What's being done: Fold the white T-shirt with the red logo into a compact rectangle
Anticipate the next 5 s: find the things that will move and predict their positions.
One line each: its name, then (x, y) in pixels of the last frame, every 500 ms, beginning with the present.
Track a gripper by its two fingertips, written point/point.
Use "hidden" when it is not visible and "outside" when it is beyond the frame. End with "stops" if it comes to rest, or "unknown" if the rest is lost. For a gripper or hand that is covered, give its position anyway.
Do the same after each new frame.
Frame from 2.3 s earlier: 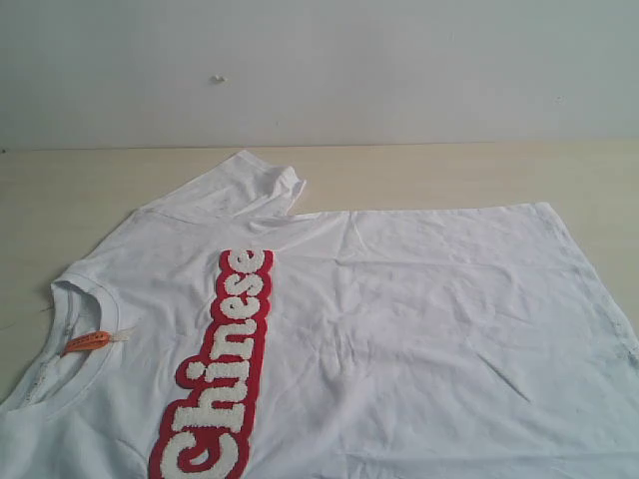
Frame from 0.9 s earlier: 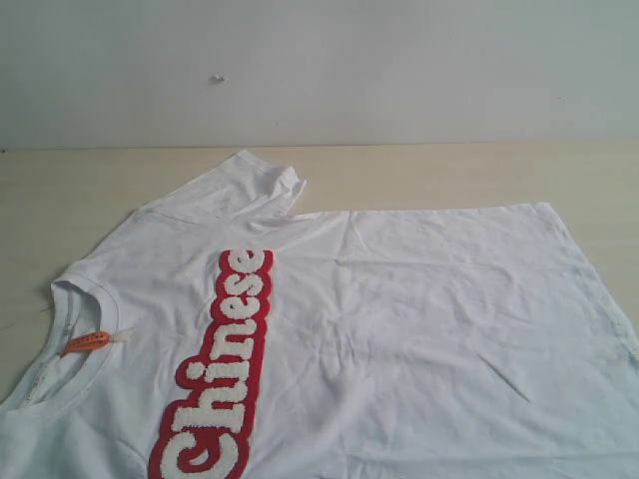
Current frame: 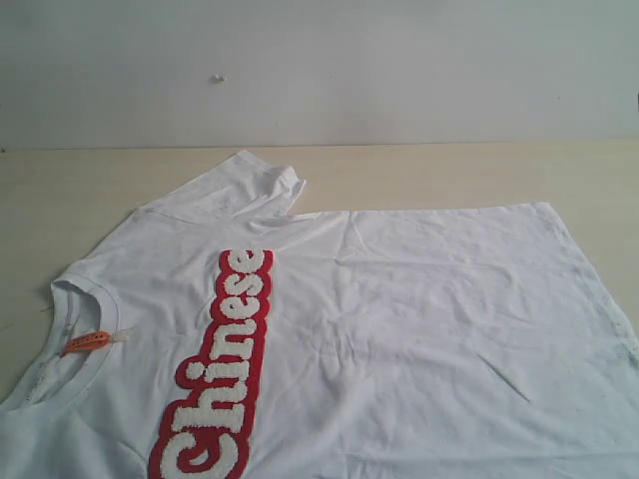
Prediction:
robot's left gripper: outside (73, 252)/(73, 252) (52, 300)/(49, 316) (61, 253)/(61, 322) (60, 253)/(60, 323) (53, 266)/(42, 339) (78, 300)/(48, 384) (77, 303)/(45, 386) (79, 316)/(46, 398) (79, 316)/(45, 398) (81, 322)/(46, 402)
robot's right gripper: outside (601, 235)/(601, 235) (581, 289)/(591, 261) (568, 319)/(588, 253) (579, 306)/(602, 231) (611, 385)/(591, 295) (591, 364)/(577, 277) (612, 373)/(590, 286) (626, 386)/(600, 301) (619, 355)/(600, 279) (631, 376)/(609, 301)

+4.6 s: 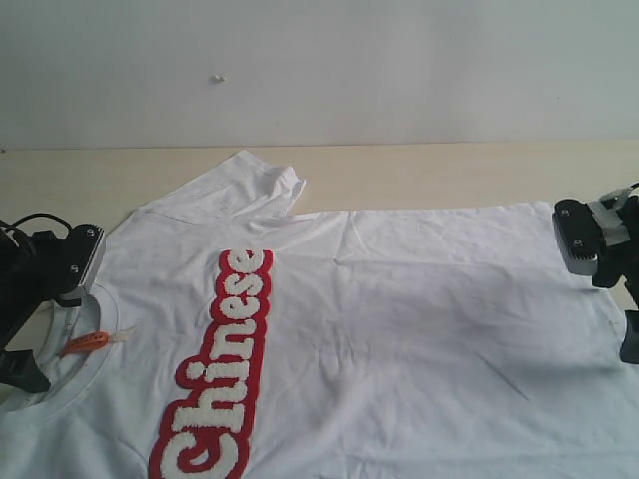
white T-shirt with red logo: (319, 354) (319, 354) (319, 354) (319, 353) (319, 352) (319, 352) (319, 351) (316, 351) (311, 345) (291, 314) (266, 250)
robot's left gripper: (79, 316)/(45, 398) (81, 322)/(46, 403) (80, 322)/(46, 402) (80, 322)/(46, 402) (80, 322)/(46, 402) (80, 322)/(46, 402) (80, 322)/(46, 402) (69, 353)/(51, 389) (58, 366)/(55, 374) (54, 293)/(52, 301) outside
robot's right gripper: (625, 362)/(604, 286) (631, 376)/(608, 301) (624, 376)/(605, 301) (626, 370)/(605, 294) (612, 364)/(594, 289) (607, 363)/(591, 288) (606, 361)/(590, 287) (602, 348)/(593, 297) (598, 331)/(598, 329) (600, 256)/(600, 254) outside

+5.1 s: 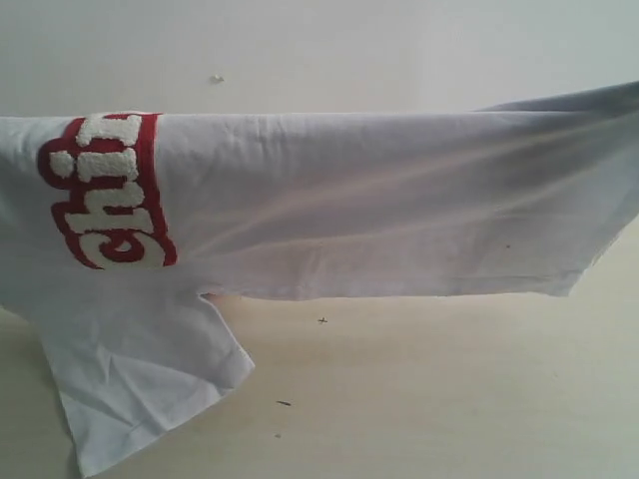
white T-shirt with red logo: (260, 228) (273, 189) (285, 169) (290, 273) (300, 156) (300, 361) (284, 325) (267, 280) (274, 281) (295, 335) (288, 321)
robot's left gripper: outside outside outside outside outside outside outside (24, 131)/(28, 139) (3, 159)/(7, 168) outside outside
robot's right gripper: outside outside outside outside outside outside (594, 256)/(596, 253) (546, 157)/(548, 155) (555, 174)/(557, 172) (610, 205)/(611, 201) (561, 222)/(562, 218)

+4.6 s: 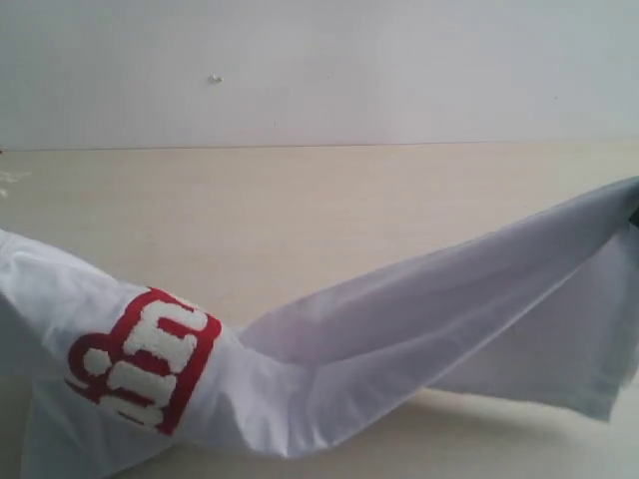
white T-shirt with red logo: (300, 345) (285, 315) (270, 284) (255, 253) (273, 248) (293, 243) (299, 198) (290, 165) (290, 227) (280, 277) (259, 302)
robot's left gripper: outside outside outside (24, 160)/(28, 167) (3, 221)/(7, 228) outside outside outside outside outside outside
robot's right gripper: (627, 227)/(629, 223) (568, 220)/(569, 216) (560, 178)/(562, 175) (539, 169)/(541, 167) (543, 213)/(545, 211) (621, 133)/(624, 129) outside outside outside outside (516, 183)/(517, 181)

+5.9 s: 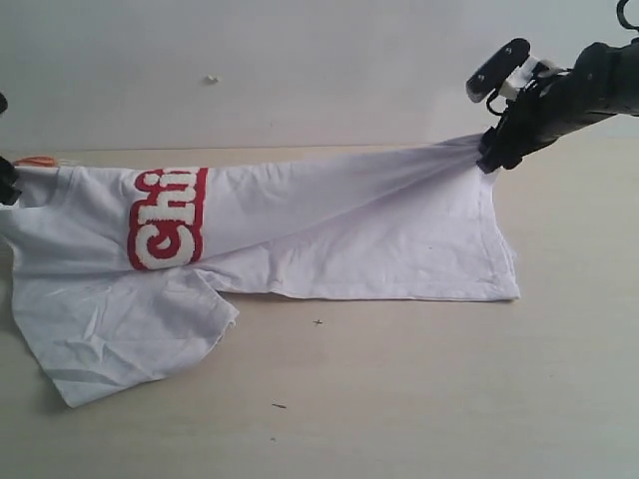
white T-shirt with red logo: (236, 249) (240, 240) (254, 226) (259, 226) (238, 245) (238, 245) (238, 243) (236, 234) (252, 247) stops
robot's left gripper: outside/(13, 181) outside/(31, 180) outside/(5, 187) outside/(9, 190) outside/(13, 190) outside/(23, 168) (0, 154)/(36, 145) outside (13, 110)/(18, 106) (151, 287)/(151, 287) (137, 307)/(138, 308)
robot's right gripper: (488, 148)/(526, 115) (496, 145)/(540, 135) (517, 112)/(555, 123) (506, 76)/(536, 96) (517, 77)/(542, 89) (486, 198)/(486, 198) (487, 207)/(487, 207) (500, 208)/(500, 208) (501, 209)/(501, 209) (498, 220)/(498, 220) (490, 225)/(491, 225)

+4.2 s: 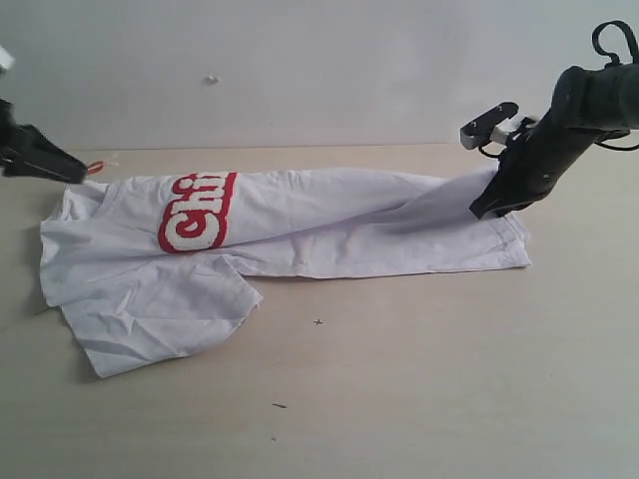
white T-shirt with red logo: (252, 247) (251, 250) (249, 255) (242, 284) (235, 313) (235, 315) (235, 315) (245, 326) (255, 344) (255, 349) (255, 349)
robot's left gripper: (82, 172)/(82, 172) (142, 307)/(142, 307) (136, 309)/(137, 309) (116, 345)/(116, 345) (97, 410)/(98, 410) (123, 254)/(123, 254) (156, 270)/(157, 270) (156, 262)/(156, 262) (102, 327)/(103, 327) (91, 289)/(92, 289) (112, 285)/(112, 285)
robot's right gripper: (502, 210)/(502, 210) (498, 215)/(498, 215) (502, 255)/(503, 254) (526, 281)/(526, 281) (558, 330)/(558, 330) (524, 243)/(524, 243) (512, 281)/(514, 280) (533, 329)/(534, 329) (570, 344)/(571, 344) (521, 257)/(522, 257) (505, 269)/(505, 269)

